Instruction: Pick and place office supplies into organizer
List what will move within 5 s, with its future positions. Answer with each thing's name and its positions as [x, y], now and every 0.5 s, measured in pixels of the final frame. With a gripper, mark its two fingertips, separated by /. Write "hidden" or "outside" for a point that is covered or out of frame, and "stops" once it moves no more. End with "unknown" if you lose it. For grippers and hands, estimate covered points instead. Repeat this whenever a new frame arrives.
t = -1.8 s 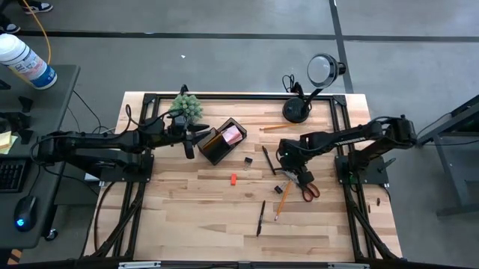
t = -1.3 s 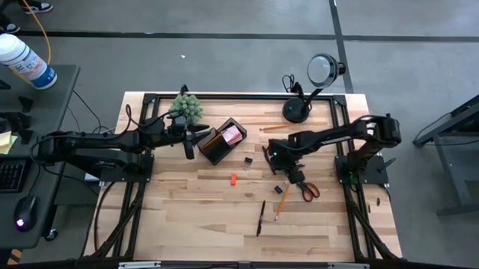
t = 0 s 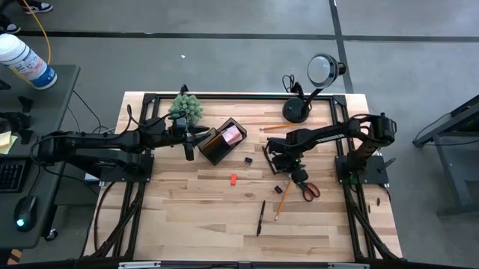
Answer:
dark brown pen: hidden hidden hidden [225, 118] [209, 118] [209, 130] [208, 139] stops
robot's left gripper: [210, 129]/[211, 134] [210, 130]/[211, 135] [210, 130]/[211, 135] [202, 127]/[203, 132] [193, 122]/[194, 127] [194, 122]/[194, 128] [194, 122]/[195, 127] [194, 122]/[195, 127] [195, 122]/[196, 127] [198, 123]/[199, 128] [202, 139]/[202, 144]
robot's right gripper: [288, 172]/[287, 170] [288, 172]/[287, 171] [270, 158]/[270, 157] [219, 117]/[219, 116] [206, 118]/[206, 118] [208, 125]/[208, 123] [208, 126]/[208, 122] [218, 121]/[218, 117] [258, 147]/[258, 144] [276, 170]/[276, 167] [278, 191]/[279, 188]

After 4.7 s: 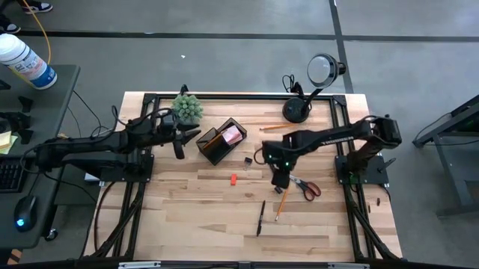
robot's left gripper: [200, 127]/[201, 131] [202, 144]/[201, 150] [202, 148]/[201, 154] [201, 150]/[200, 155] [201, 153]/[199, 158] stops
robot's right gripper: [278, 179]/[279, 175] [271, 196]/[273, 193] [259, 204]/[262, 203] [264, 210]/[266, 210] [260, 203]/[260, 203] [264, 214]/[265, 214] [263, 226]/[264, 226] [261, 227]/[262, 227] [260, 227]/[261, 227] [265, 231]/[265, 231] [259, 223]/[259, 223]

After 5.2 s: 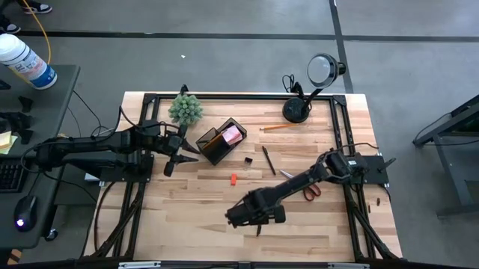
black pen: [260, 218] [260, 218] [260, 218] [260, 218] hidden hidden hidden hidden hidden [205, 122] [201, 117]
robot's left gripper: [200, 155]/[198, 160] [200, 155]/[198, 161] [199, 156]/[198, 162] [199, 156]/[198, 162] [199, 156]/[198, 162] [199, 156]/[198, 162] [199, 157]/[197, 162] [198, 159]/[196, 165] [194, 164]/[191, 169] [176, 162]/[173, 168] [175, 151]/[173, 157]
robot's right gripper: [258, 222]/[258, 222] [260, 224]/[265, 223] [258, 222]/[262, 222] [255, 224]/[258, 224] [254, 224]/[256, 224] [254, 219]/[255, 219] [250, 211]/[251, 211] [239, 189]/[241, 189] [226, 151]/[227, 151] [206, 126]/[207, 125] [203, 125]/[204, 124]

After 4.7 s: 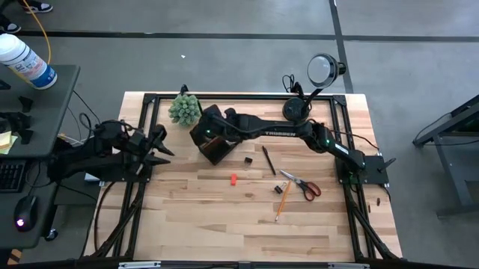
black pen: [202, 114] [200, 118] [195, 123] [189, 125] [182, 128] stops
robot's left gripper: [174, 156]/[171, 162] [176, 147]/[174, 153] [178, 130]/[178, 136] [173, 122]/[173, 127] [171, 120]/[170, 125] [176, 121]/[175, 125] [178, 124]/[177, 129] [185, 125]/[184, 130] [182, 123]/[181, 128] [183, 122]/[182, 127] [182, 124]/[182, 124]
robot's right gripper: [204, 123]/[205, 122] [203, 126]/[204, 125] [198, 127]/[199, 126] [184, 127]/[184, 125] [181, 135]/[181, 133] stops

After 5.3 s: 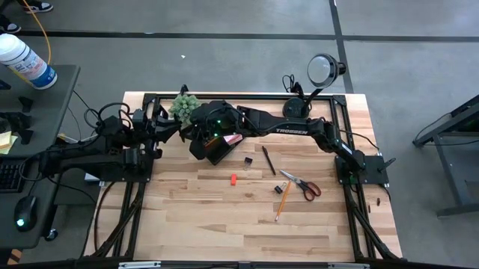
black pen: [180, 129] [179, 127] [182, 127] [191, 129] [199, 132] [204, 134] [208, 134] [209, 134] [210, 139] stops
robot's left gripper: [182, 123]/[182, 125] [182, 123]/[182, 124] [186, 125]/[186, 126] [195, 126]/[195, 127] [205, 130]/[205, 131] [207, 131]/[207, 132] [213, 129]/[213, 130] [214, 128]/[215, 130] [213, 127]/[215, 130] [215, 131]/[216, 135] [212, 142]/[211, 144]
robot's right gripper: [180, 135]/[181, 132] [186, 134]/[189, 124] [225, 105]/[232, 95] [232, 102]/[240, 93] [240, 98]/[248, 90] [240, 97]/[248, 89] [237, 95]/[245, 87] [236, 97]/[244, 89] [235, 97]/[244, 89] [252, 105]/[260, 97] [257, 135]/[263, 129]

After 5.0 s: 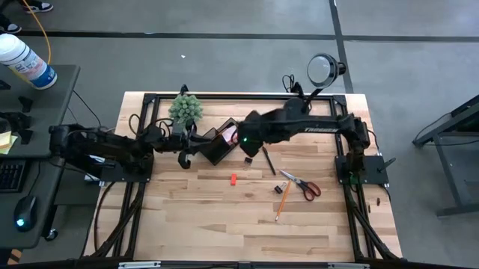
robot's left gripper: [212, 142]/[211, 144] [206, 146]/[206, 147] [205, 136]/[205, 137] [205, 130]/[205, 131] [204, 124]/[204, 125] stops
robot's right gripper: [257, 135]/[263, 129] [263, 149]/[269, 145] [269, 147]/[275, 144] [265, 146]/[271, 143] [264, 149]/[270, 146] [264, 151]/[270, 148] [264, 151]/[270, 149] [265, 153]/[271, 150] [265, 152]/[271, 149] stops

